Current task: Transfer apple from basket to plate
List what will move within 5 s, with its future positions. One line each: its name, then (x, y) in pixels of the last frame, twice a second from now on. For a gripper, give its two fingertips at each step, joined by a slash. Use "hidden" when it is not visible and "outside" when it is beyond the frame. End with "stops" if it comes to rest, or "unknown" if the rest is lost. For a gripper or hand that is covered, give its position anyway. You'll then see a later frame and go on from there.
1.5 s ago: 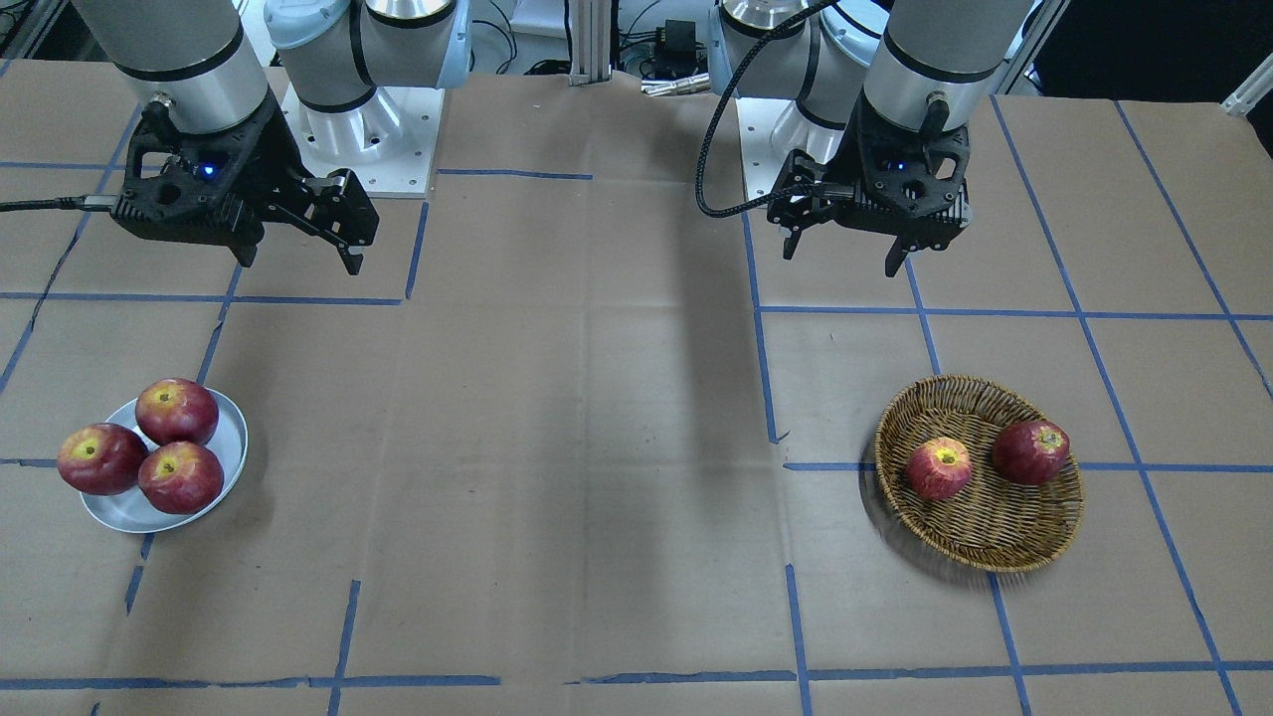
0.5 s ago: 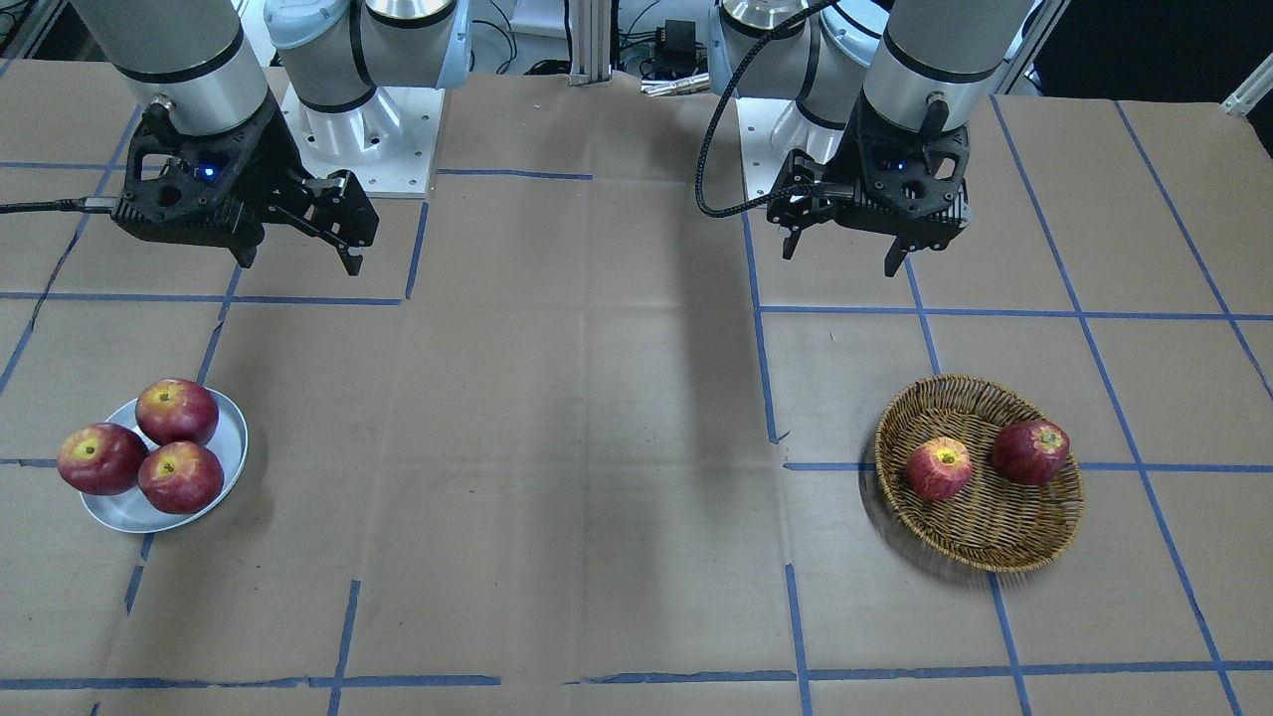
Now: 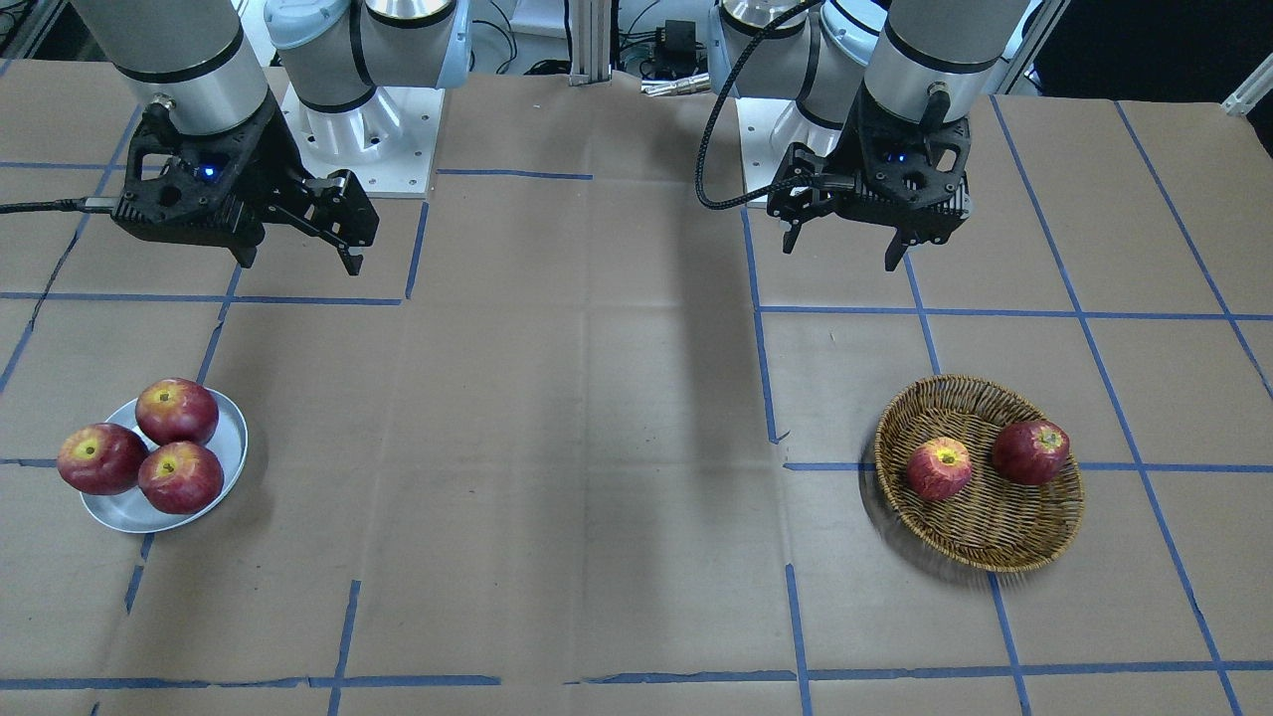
red-yellow apple: (939, 469) (939, 469) (939, 469) (939, 469) (939, 469) (939, 469) (939, 469) (939, 469) (939, 469) (891, 470) (792, 470)
robot's left gripper: (882, 266)/(790, 250) (882, 265)/(790, 249) (909, 282)/(815, 268) (951, 355)/(865, 349) (984, 434)/(902, 413) (1013, 483)/(939, 458) (991, 491)/(921, 466) (972, 487)/(906, 463) (960, 487)/(900, 465) (951, 484)/(911, 469) (897, 472)/(853, 459)

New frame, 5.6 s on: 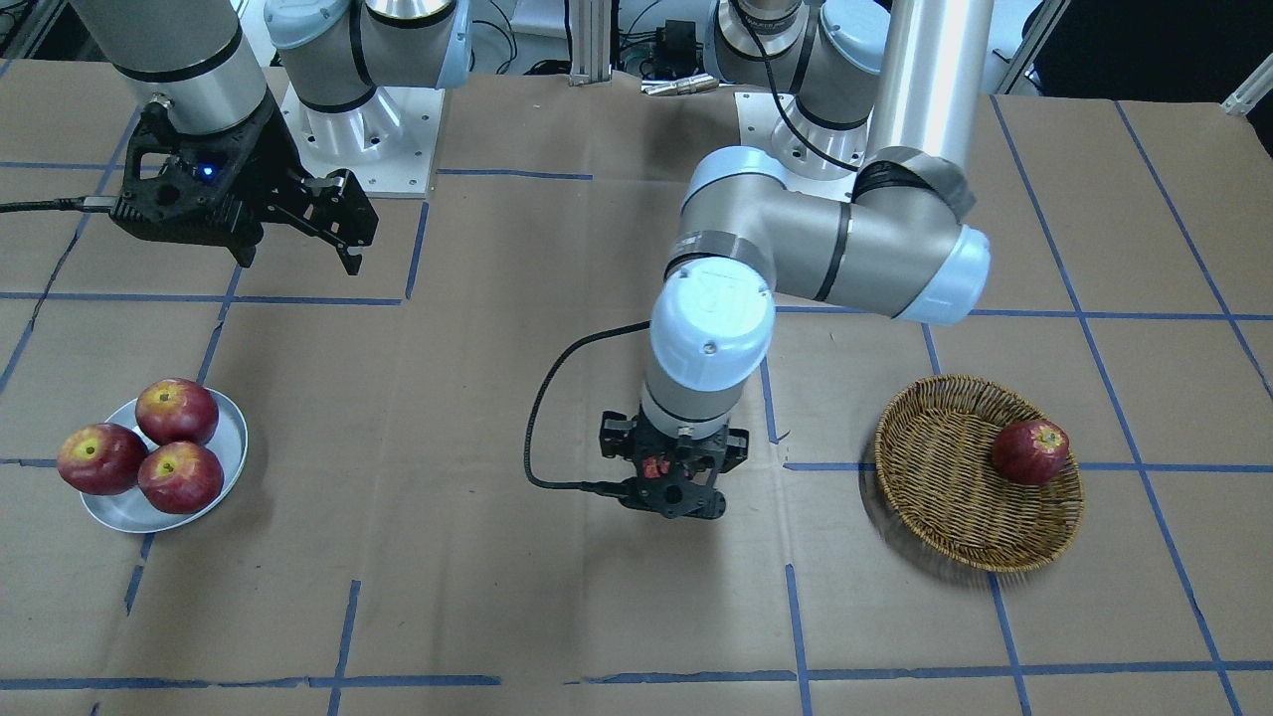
red-yellow apple: (666, 471) (617, 479) (595, 484) (594, 485) (596, 484) stops
robot's left gripper: (692, 470)/(646, 463) (627, 478)/(584, 470) (621, 481)/(580, 473) (616, 486)/(576, 477) (619, 485)/(576, 476) (634, 485)/(564, 470) (635, 471)/(561, 455) (699, 396)/(615, 374) (882, 286)/(787, 263) (927, 217)/(831, 198) (927, 222)/(832, 203)
robot's right gripper: (353, 267)/(255, 260) (353, 267)/(255, 260) (353, 267)/(256, 260) (353, 267)/(255, 260) (353, 267)/(255, 260) (353, 267)/(255, 260) (353, 267)/(256, 261) (352, 268)/(255, 261) (366, 271)/(269, 264) (482, 313)/(388, 306) (613, 367)/(527, 361)

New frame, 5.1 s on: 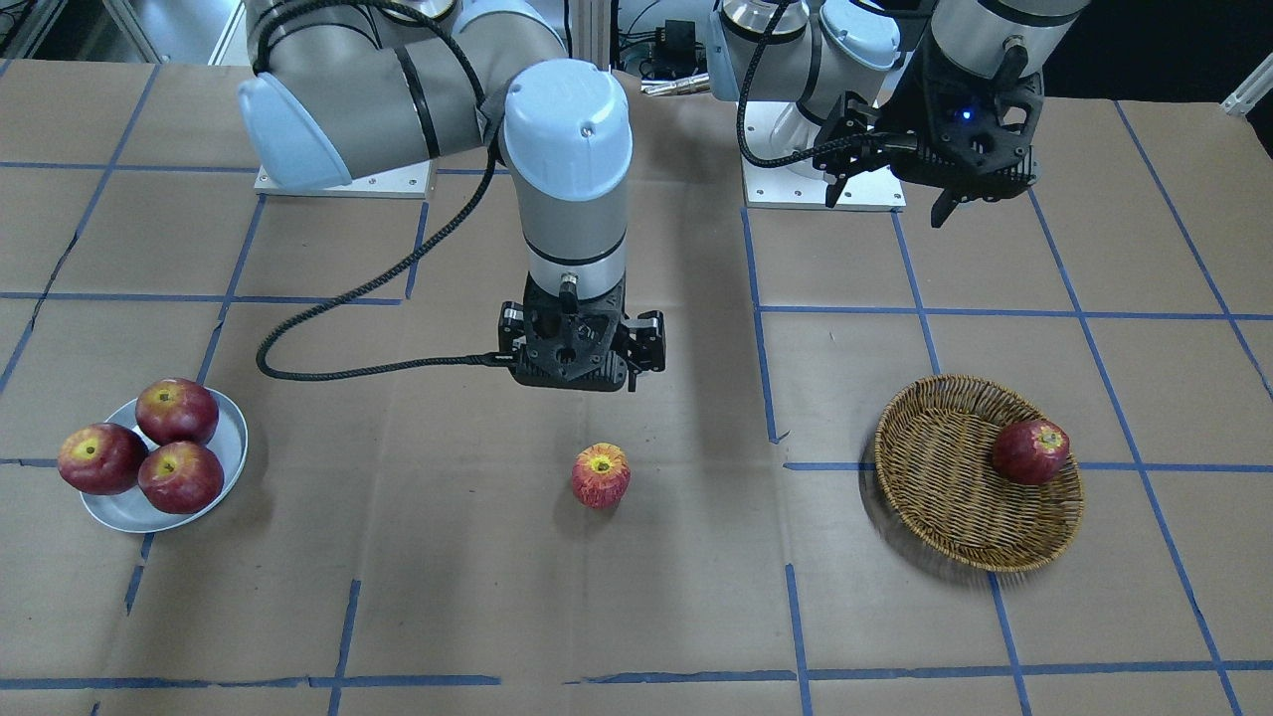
red-yellow apple: (601, 475) (601, 475) (601, 475) (601, 475) (585, 483) (559, 490) (382, 465) (205, 439) (88, 425) (105, 433) (111, 431)
robot's right gripper: (623, 377)/(538, 372) (640, 438)/(562, 436) (639, 476)/(566, 474) (627, 473)/(559, 470) (618, 481)/(570, 479) (583, 485)/(535, 483) (347, 440)/(292, 443) (146, 406)/(91, 416) (130, 427)/(79, 437) (147, 430)/(97, 440) (156, 425)/(85, 440)

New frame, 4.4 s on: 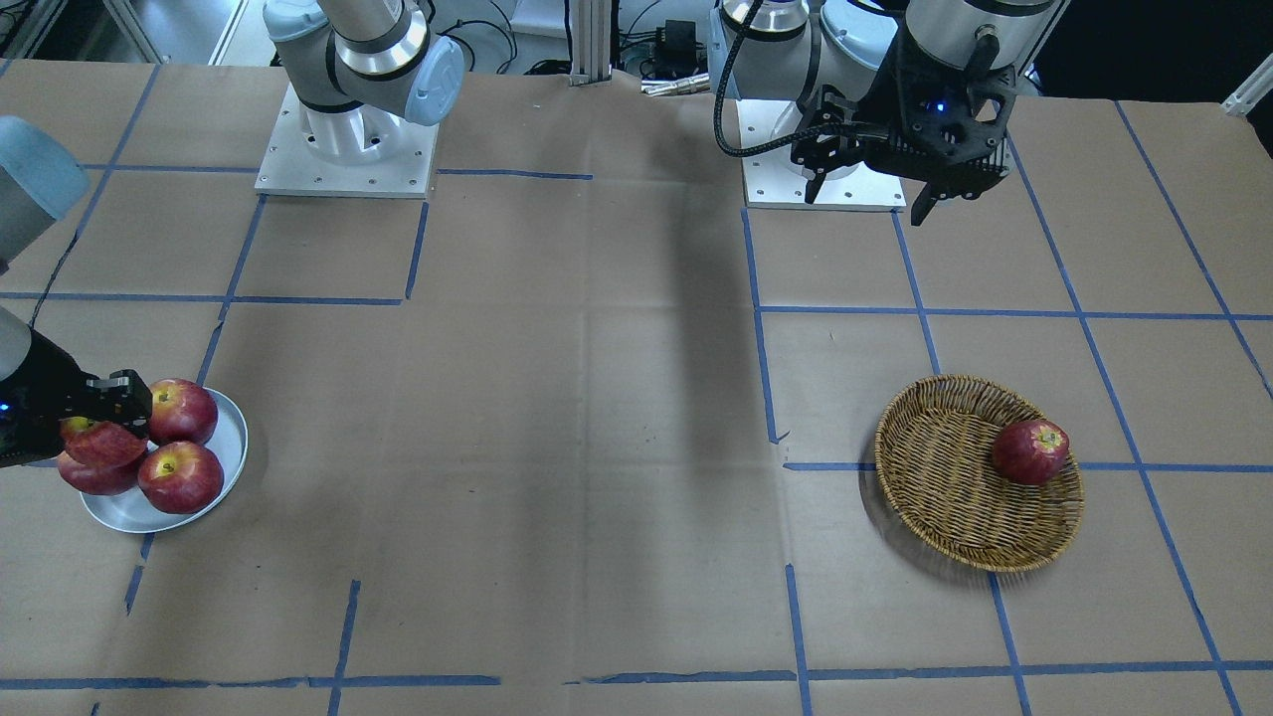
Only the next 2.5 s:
robot's right gripper: (143, 432)/(93, 442) (157, 426)/(95, 439) (131, 421)/(36, 439) (195, 366)/(89, 379) (334, 281)/(233, 286) (351, 257)/(253, 259)

